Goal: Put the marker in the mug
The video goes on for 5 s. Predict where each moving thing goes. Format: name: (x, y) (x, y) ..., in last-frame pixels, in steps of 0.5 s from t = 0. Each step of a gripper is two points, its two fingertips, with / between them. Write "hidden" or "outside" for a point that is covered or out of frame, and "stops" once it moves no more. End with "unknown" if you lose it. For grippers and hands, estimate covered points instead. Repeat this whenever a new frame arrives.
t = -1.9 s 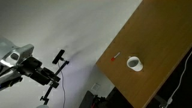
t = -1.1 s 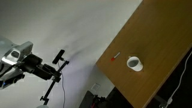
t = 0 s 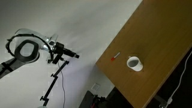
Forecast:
gripper: (79, 56)/(76, 54) (85, 53)/(81, 50) (92, 53)/(88, 49) (95, 55)/(92, 51) (97, 56)/(94, 52) (104, 57)/(101, 52) (108, 57)/(106, 52) (112, 58)/(109, 53) (114, 58)/(112, 54) (116, 57)/(114, 53) (118, 56)/(116, 53)

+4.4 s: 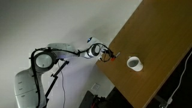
grey marker with red cap: (116, 57) (116, 56) (116, 56) (115, 55) (110, 53) (108, 51) (109, 50) (110, 50) (110, 52) (111, 51) (114, 51)
gripper: (115, 57)/(113, 53) (117, 57)/(115, 53) (118, 55)/(117, 54) (117, 54)/(117, 53) (112, 51)/(111, 50) (110, 50)/(109, 49) (111, 49)/(111, 48) (112, 50)/(113, 48) (111, 52)/(112, 50) (112, 51)/(114, 49) (113, 51)/(115, 48)

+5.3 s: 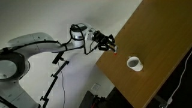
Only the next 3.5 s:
grey marker with red cap: (116, 50) (120, 51) (124, 52) (127, 55) (131, 58) (133, 59) (136, 62) (136, 62)
gripper: (115, 51)/(118, 48) (118, 50)/(120, 48) (124, 52)/(125, 50) (128, 55)/(129, 53) (130, 58)/(132, 56) (132, 59)/(134, 56) (128, 59)/(134, 51) (122, 53)/(129, 43)

